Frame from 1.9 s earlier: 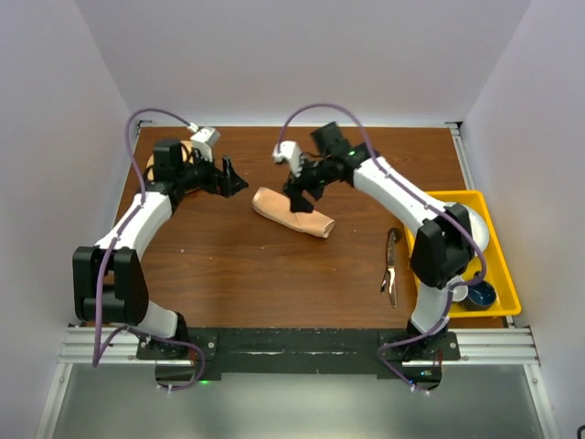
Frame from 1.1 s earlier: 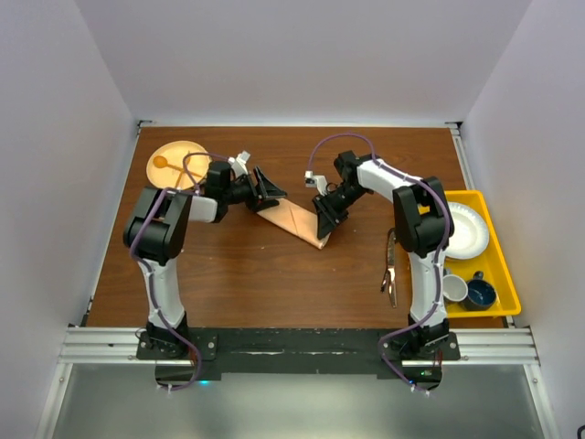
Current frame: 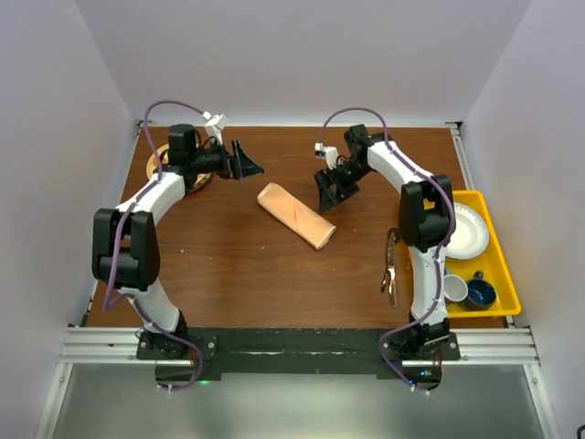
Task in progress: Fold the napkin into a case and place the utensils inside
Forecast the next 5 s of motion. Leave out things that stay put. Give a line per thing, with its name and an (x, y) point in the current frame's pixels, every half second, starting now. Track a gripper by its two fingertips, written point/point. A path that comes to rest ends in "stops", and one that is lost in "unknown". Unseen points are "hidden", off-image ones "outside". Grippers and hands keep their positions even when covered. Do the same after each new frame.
peach folded napkin: (296, 216) (296, 217) (284, 225) stops
metal knife: (391, 270) (391, 270) (391, 270) (391, 270) (391, 270) (391, 270) (391, 270) (391, 270) (392, 270) (391, 265) (374, 224)
robot's left gripper: (249, 168)/(263, 170) (240, 186)/(256, 188) (231, 197)/(248, 199) (221, 181)/(241, 188) (220, 188)/(240, 195) (217, 188)/(238, 194) (218, 190)/(239, 194) (220, 187)/(240, 189) (220, 187)/(240, 189) (220, 186)/(240, 188) (220, 182)/(240, 184)
robot's right gripper: (320, 213)/(334, 205) (315, 235)/(329, 231) (290, 266)/(304, 259) (345, 212)/(367, 196) (376, 261)/(398, 260) (390, 275)/(403, 277) (393, 279)/(402, 280) (390, 276)/(399, 277) (388, 274)/(397, 274) (390, 275)/(394, 275) (376, 239)/(380, 239)

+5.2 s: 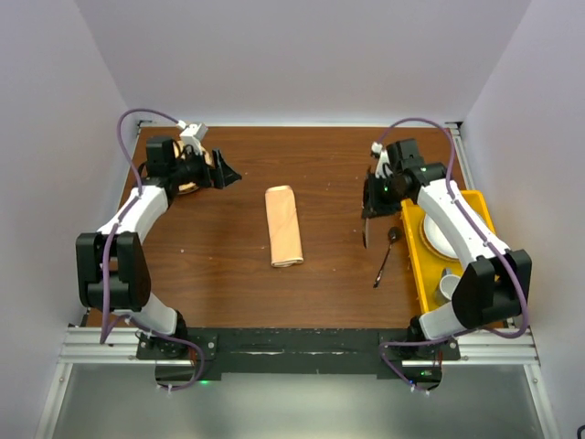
peach folded napkin: (284, 227) (284, 227) (284, 227) (284, 227) (287, 232) (291, 240) (293, 244) (295, 248) (296, 248) (297, 246) (298, 243)
metal knife: (367, 209) (304, 174) (283, 167) (279, 178) (283, 189) (289, 199) (291, 203) (293, 206) (295, 213) (296, 222) (298, 231)
robot's left gripper: (221, 173)/(240, 176) (214, 151)/(236, 157) (213, 170)/(235, 173) (213, 171)/(236, 174) (213, 183)/(236, 185) (214, 190)/(236, 192) (256, 205)/(265, 203) (277, 211)/(284, 209) (284, 214)/(284, 214) (282, 213)/(282, 213) (280, 210)/(280, 210)
robot's right gripper: (364, 216)/(367, 216) (306, 184)/(309, 184) (284, 175)/(287, 175) (278, 185)/(281, 185) (282, 195)/(285, 195) (289, 209)/(292, 209) (292, 215)/(295, 214) (294, 216)/(297, 216) (294, 216)/(298, 216) (294, 214)/(297, 214) (294, 220)/(298, 220)

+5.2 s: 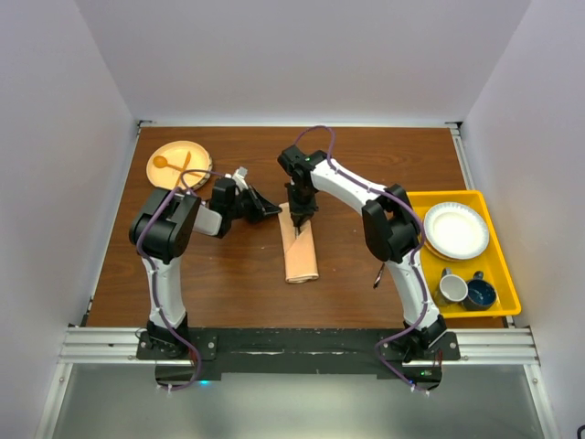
robot's right gripper: (296, 224)/(299, 224) (294, 230)/(301, 229) (287, 211)/(297, 210) (291, 211)/(299, 210) (290, 209)/(297, 209) (292, 210)/(296, 210) (293, 214)/(297, 214) (294, 217)/(298, 216) (295, 219)/(301, 218) (286, 204)/(301, 203) (342, 198)/(362, 198)

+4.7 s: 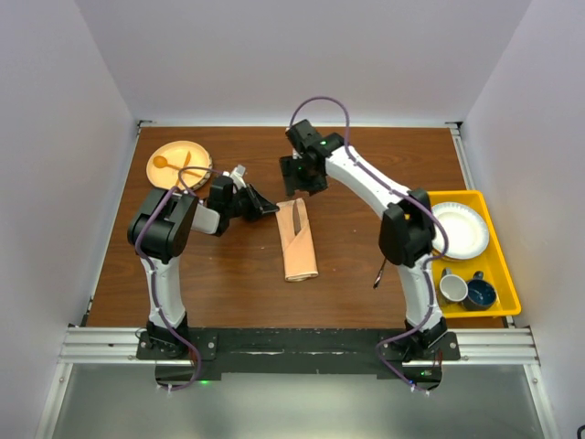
metal spoon: (387, 256) (387, 256) (387, 256) (387, 256) (369, 249) (347, 245) (324, 242) (303, 239) (306, 238) (305, 229) (305, 219)
robot's left gripper: (277, 208)/(277, 208) (272, 204)/(284, 195) (268, 196)/(283, 188) (266, 187)/(282, 180) (259, 182)/(275, 176) (244, 149)/(256, 178) (285, 192)/(285, 199) (285, 204)/(285, 205) (281, 210)/(281, 210) (276, 209)/(276, 210) (274, 205)/(274, 206)
robot's right gripper: (291, 196)/(311, 193) (360, 220)/(377, 220) (384, 244)/(398, 245) (381, 248)/(391, 250) (374, 245)/(374, 245) (320, 194)/(320, 194) (299, 224)/(299, 224) (295, 232)/(295, 232) (298, 215)/(301, 202) (311, 229)/(317, 212) (311, 231)/(312, 230)

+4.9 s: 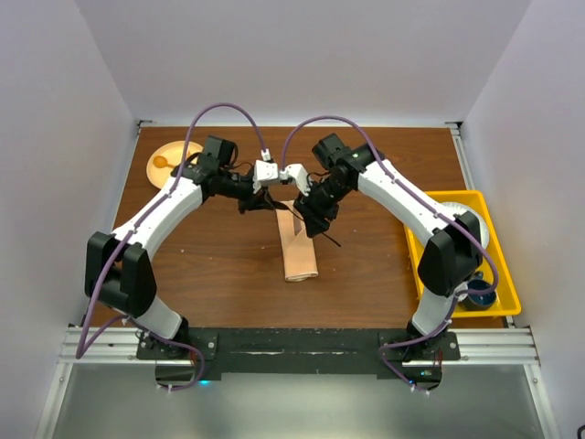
metal spoon: (306, 222) (301, 205) (296, 189) (293, 182) (293, 182) (294, 184) (294, 186) (289, 186) (284, 186) (274, 200) (277, 203)
robot's left gripper: (275, 206)/(275, 207) (254, 178)/(260, 194) (242, 147)/(251, 152) (258, 139)/(266, 143) (261, 144)/(269, 149) (262, 143)/(268, 149) (272, 146)/(274, 149) (276, 154)/(276, 155) (269, 155)/(269, 155) (262, 173)/(262, 173) (267, 174)/(267, 174)
robot's right gripper: (308, 235)/(312, 225) (312, 219)/(312, 219) (294, 201)/(294, 201) (291, 198)/(291, 198) (290, 201)/(290, 201) (291, 202)/(291, 202) (293, 205)/(293, 205) (292, 204)/(292, 204) (292, 200)/(302, 198) (303, 206)/(312, 206) (308, 209)/(313, 208)

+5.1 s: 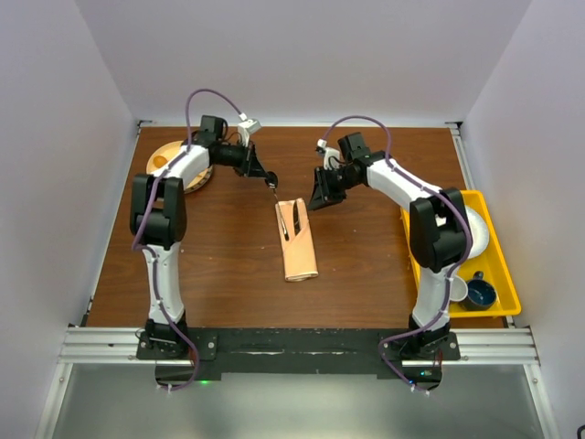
metal spoon: (278, 204) (284, 211) (286, 226) (290, 236) stops
robot's left gripper: (269, 175)/(269, 175) (276, 183)/(276, 183) (279, 197)/(279, 197) (284, 209)/(284, 209) (280, 208)/(284, 209) (279, 175)/(284, 178) (270, 197)/(272, 199) (270, 211)/(273, 213) (273, 209)/(278, 213) (268, 202)/(277, 211) (232, 114)/(258, 132)
robot's right gripper: (309, 209)/(312, 209) (312, 214)/(313, 214) (312, 214)/(313, 214) (312, 214)/(313, 214) (312, 214)/(314, 214) (308, 199)/(311, 199) (324, 188)/(327, 187) (335, 188)/(339, 187) (335, 190)/(339, 190) (334, 188)/(340, 188) (326, 144)/(349, 135)

